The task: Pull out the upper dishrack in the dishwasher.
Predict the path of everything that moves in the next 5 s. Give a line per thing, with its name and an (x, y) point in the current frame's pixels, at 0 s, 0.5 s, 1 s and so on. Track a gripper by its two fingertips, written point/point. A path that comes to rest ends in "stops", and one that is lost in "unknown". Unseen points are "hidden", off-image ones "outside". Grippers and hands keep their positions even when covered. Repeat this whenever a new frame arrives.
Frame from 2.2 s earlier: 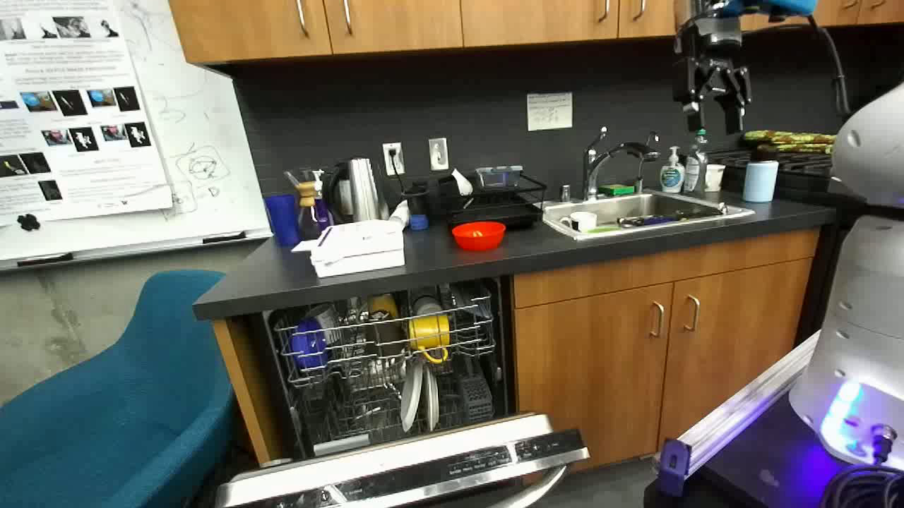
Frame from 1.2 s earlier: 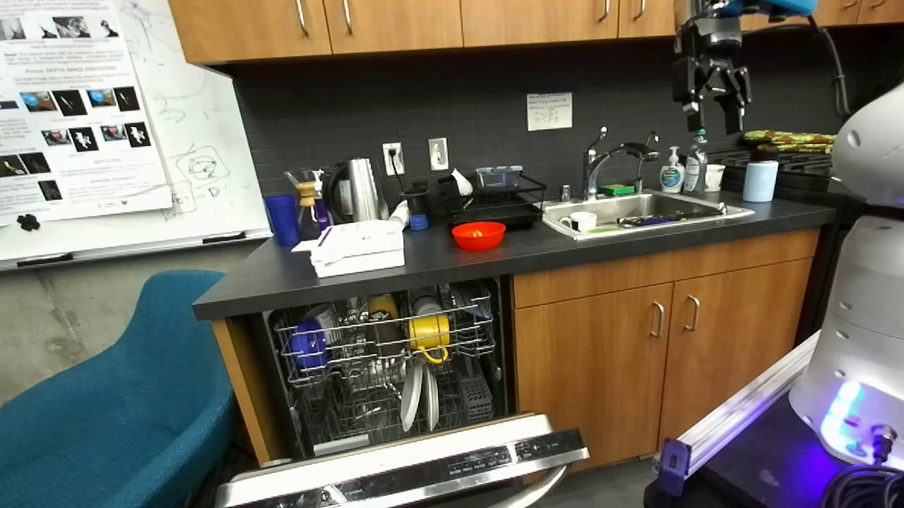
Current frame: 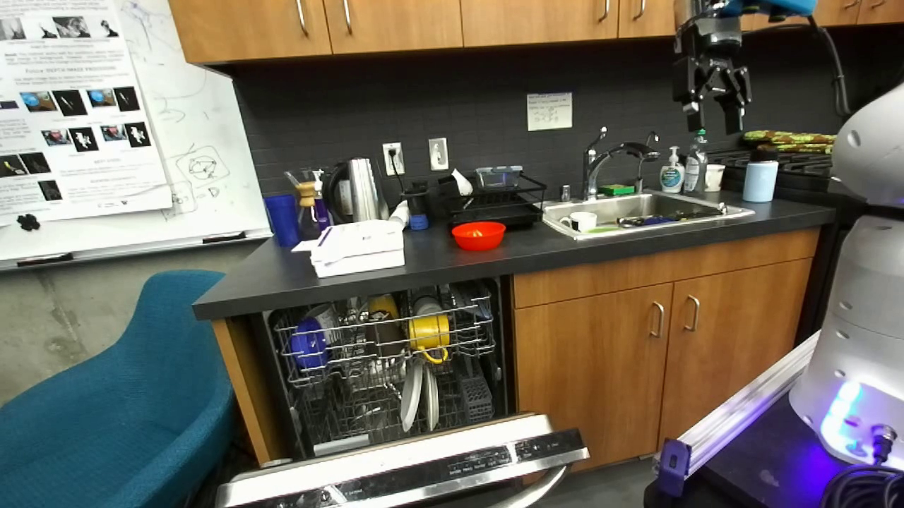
gripper: (732, 134)/(697, 132) (732, 134)/(697, 132) (721, 135)/(687, 133) (661, 145)/(635, 150) (608, 187)/(600, 198) (555, 233)/(563, 245) (555, 234)/(563, 246) (555, 234)/(563, 246) (549, 238)/(559, 252) (498, 248)/(515, 270) (451, 286)/(458, 318)

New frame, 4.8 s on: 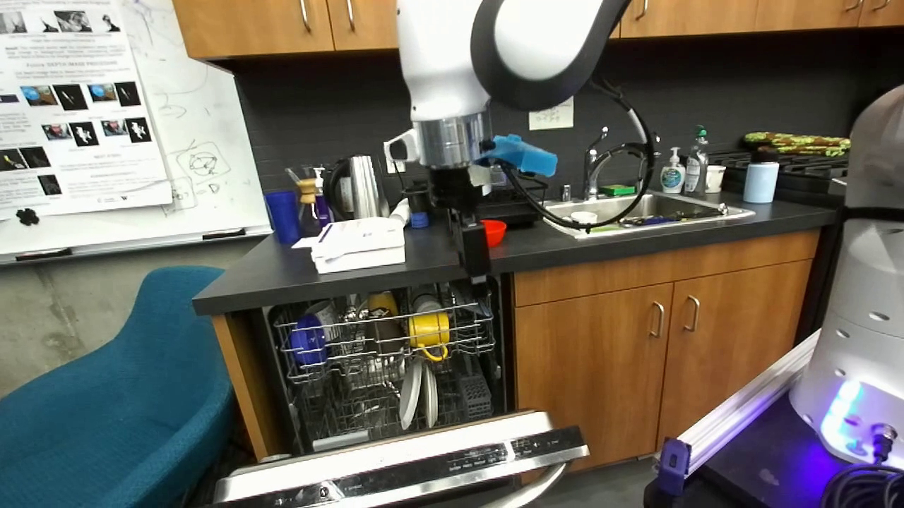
gripper: (466, 269)/(479, 298) (436, 300)/(435, 332) (424, 316)/(420, 348) (428, 339)/(424, 375) (408, 325)/(403, 365) (396, 317)/(387, 360) (404, 320)/(388, 362) (416, 327)/(401, 370) (428, 333)/(413, 375) (428, 333)/(413, 376) (410, 337)/(398, 382)

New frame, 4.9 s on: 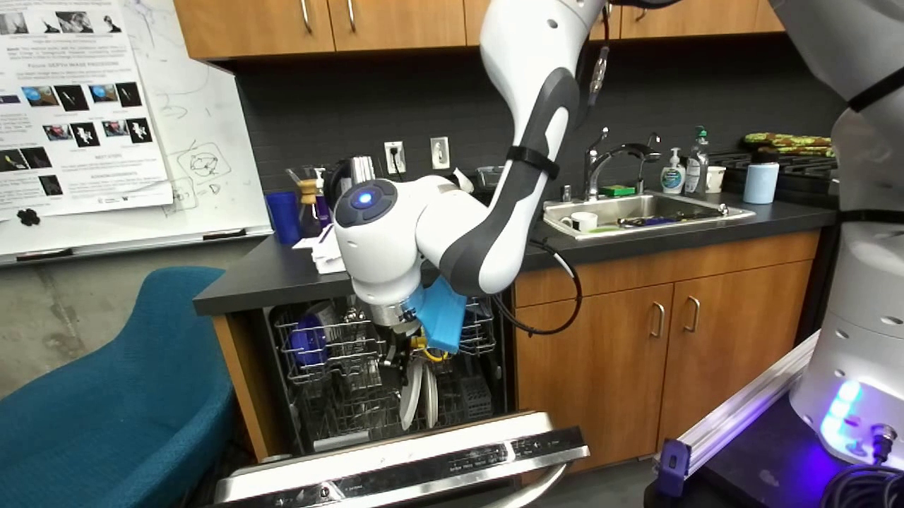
gripper: (414, 337)/(401, 381) (383, 330)/(375, 376) (367, 317)/(357, 363) (360, 317)/(351, 362) (364, 317)/(357, 360) (372, 322)/(367, 364) (371, 315)/(366, 356) (386, 316)/(382, 354) (395, 313)/(391, 351) (394, 314)/(389, 348) (390, 317)/(386, 339)

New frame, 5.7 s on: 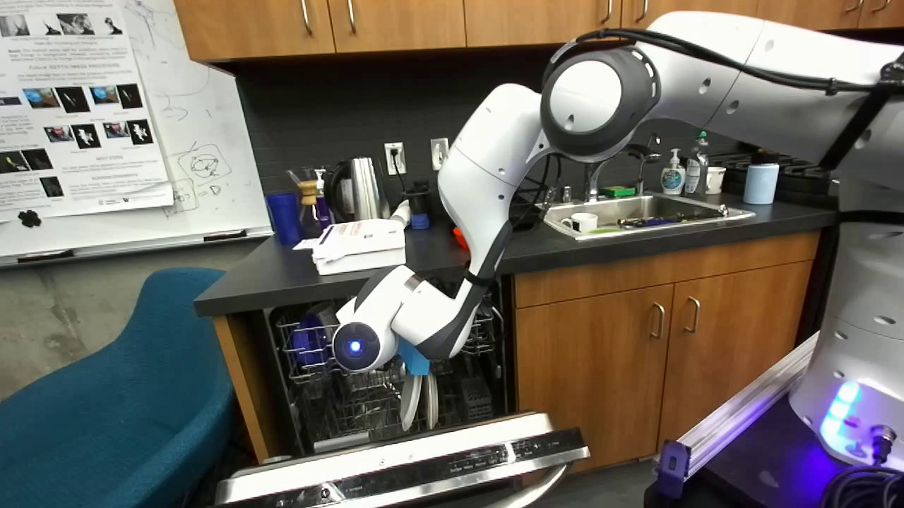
gripper: (393, 320)/(390, 344) (395, 322)/(392, 347) (394, 317)/(391, 344) (399, 316)/(396, 343) (396, 307)/(392, 335) (387, 294)/(384, 320) (388, 297)/(386, 323) (382, 298)/(381, 317) (377, 303)/(377, 303) (382, 305)/(382, 316) (387, 304)/(387, 335)

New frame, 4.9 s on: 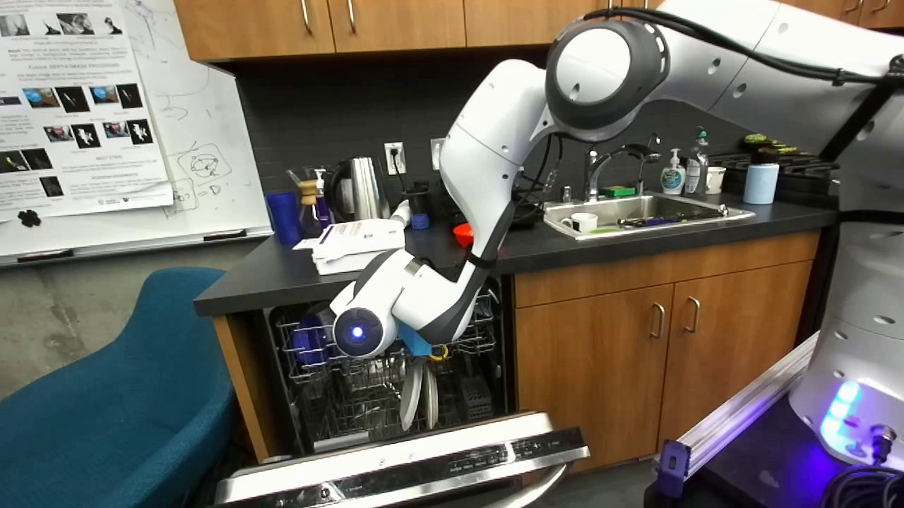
gripper: (387, 305)/(387, 332) (382, 296)/(382, 333) (380, 295)/(382, 333) (385, 298)/(387, 334) (385, 299)/(386, 334) (385, 306)/(386, 321) (385, 315)/(385, 318) (387, 317)/(387, 319) (387, 324)/(387, 326) (388, 330)/(388, 332) (389, 332)/(389, 335)

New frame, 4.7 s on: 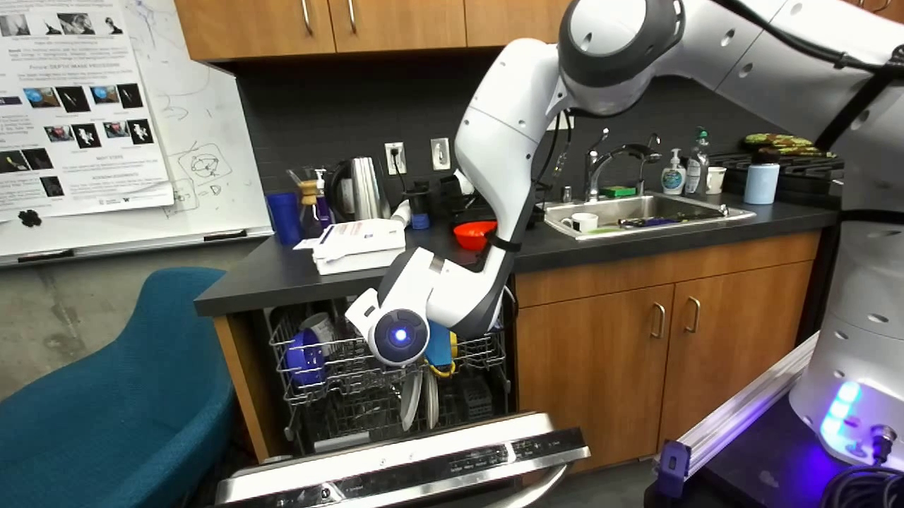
gripper: (389, 331)/(389, 334) (389, 333)/(389, 336) (390, 337)/(389, 340) (390, 341)/(390, 344) (391, 343)/(391, 346) (391, 344)/(390, 346) (390, 343)/(390, 347) (407, 354)/(405, 382) (406, 341)/(403, 391) (406, 330)/(415, 383) (441, 299)/(449, 350)

